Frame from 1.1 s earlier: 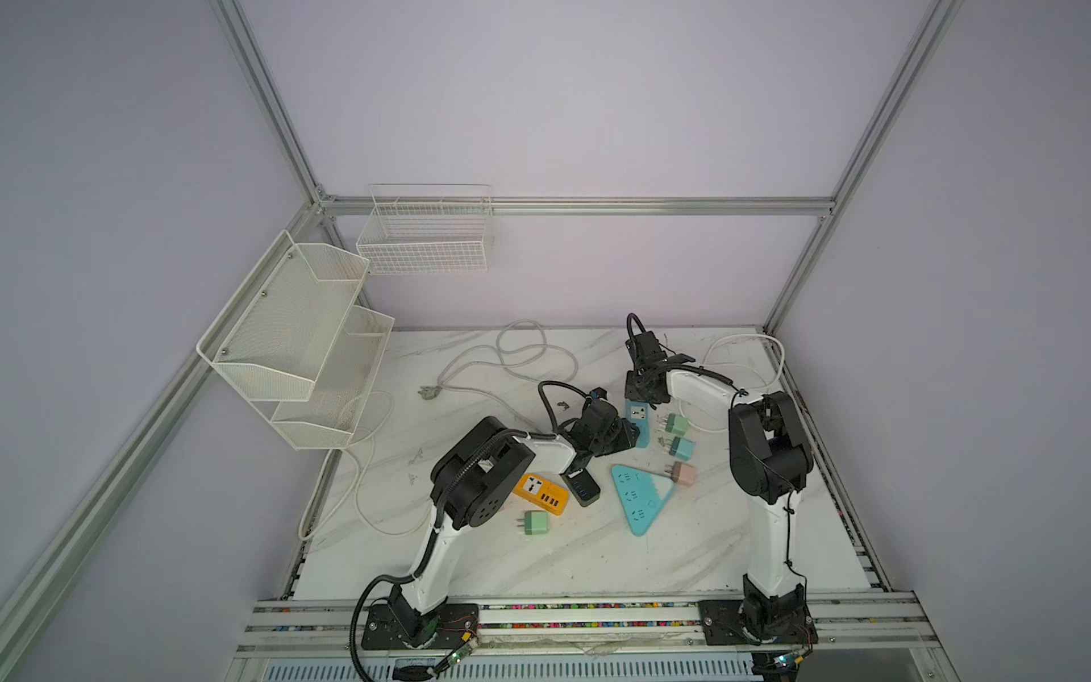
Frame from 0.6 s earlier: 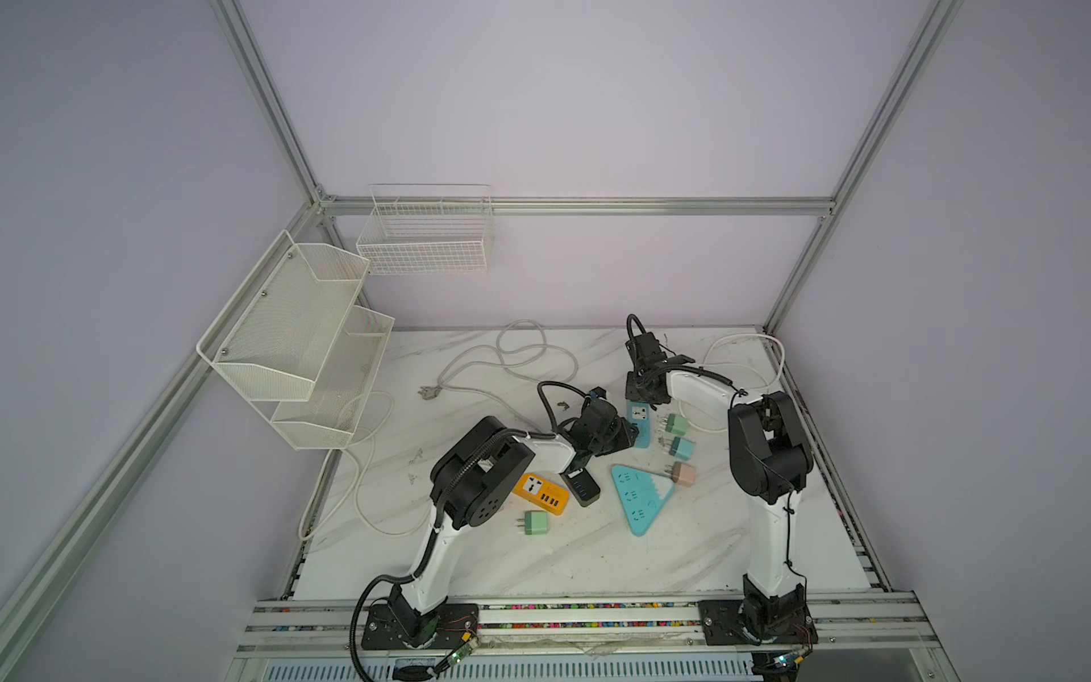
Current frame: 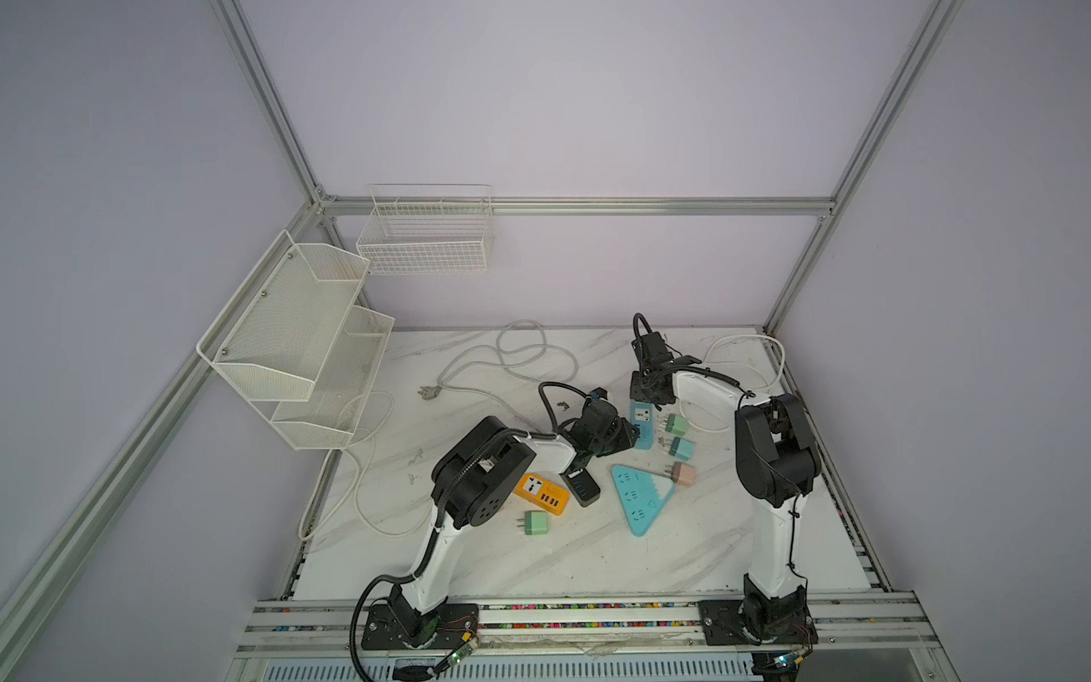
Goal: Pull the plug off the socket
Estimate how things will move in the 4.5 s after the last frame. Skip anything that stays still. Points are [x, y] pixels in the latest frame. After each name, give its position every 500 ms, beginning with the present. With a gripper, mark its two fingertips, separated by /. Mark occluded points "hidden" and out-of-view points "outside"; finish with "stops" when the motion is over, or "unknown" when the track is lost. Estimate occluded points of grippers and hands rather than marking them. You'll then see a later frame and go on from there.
teal plug adapter: hidden hidden [658, 389] [620, 408] [604, 420] stops
robot's left gripper: [630, 439]/[638, 436] [629, 438]/[639, 435] [618, 425]/[632, 422] [566, 434]/[584, 430] [545, 446]/[565, 441] [540, 450]/[561, 445] [528, 449]/[551, 443] [439, 435]/[482, 418] [389, 439]/[432, 423] [414, 426]/[456, 420]
robot's right gripper: [640, 391]/[651, 393] [636, 379]/[646, 381] [650, 385]/[660, 388] [612, 403]/[621, 405] [593, 416]/[601, 418] [585, 423]/[597, 427] [583, 413]/[610, 418] [680, 351]/[716, 366] [703, 387]/[741, 400] [693, 395]/[732, 400]

